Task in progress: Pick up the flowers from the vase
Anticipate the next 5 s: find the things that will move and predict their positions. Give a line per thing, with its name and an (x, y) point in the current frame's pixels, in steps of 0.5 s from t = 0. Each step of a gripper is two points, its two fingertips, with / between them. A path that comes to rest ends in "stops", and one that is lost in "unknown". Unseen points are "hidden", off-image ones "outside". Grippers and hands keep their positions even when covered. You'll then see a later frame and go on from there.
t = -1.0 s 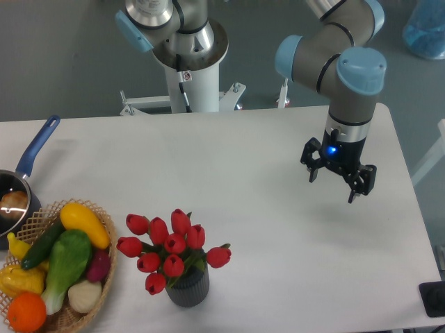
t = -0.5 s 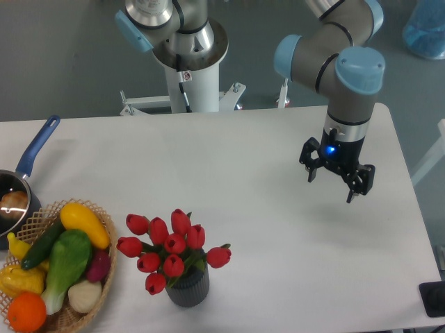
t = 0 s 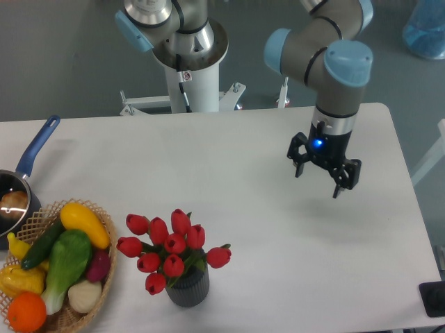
red tulip bouquet: (172, 251) (172, 251) (172, 251) (172, 251) (172, 251) (172, 251) (172, 252) (168, 253) (169, 251) (169, 242) (191, 213)
gripper: (334, 194)/(300, 175) (308, 196)/(273, 176) (273, 198)/(239, 176) (226, 219)/(192, 191) (203, 234)/(169, 203) (207, 250)/(172, 218) (198, 256)/(172, 232) (183, 246)/(183, 246) (187, 243)/(187, 243) (184, 235)/(184, 235) (201, 212)/(201, 212)

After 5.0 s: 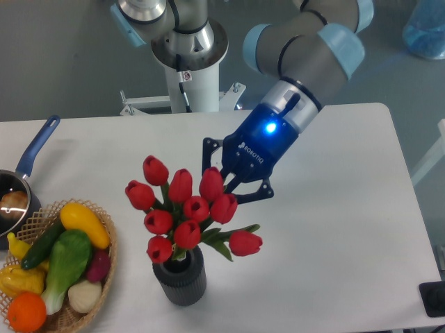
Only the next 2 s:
red tulip bouquet: (191, 213) (214, 185) (250, 176) (296, 190) (309, 201)
gripper: (201, 212)/(201, 212) (215, 194)/(215, 194) (243, 174)/(243, 174) (307, 189)/(307, 189) (323, 193)/(323, 193)

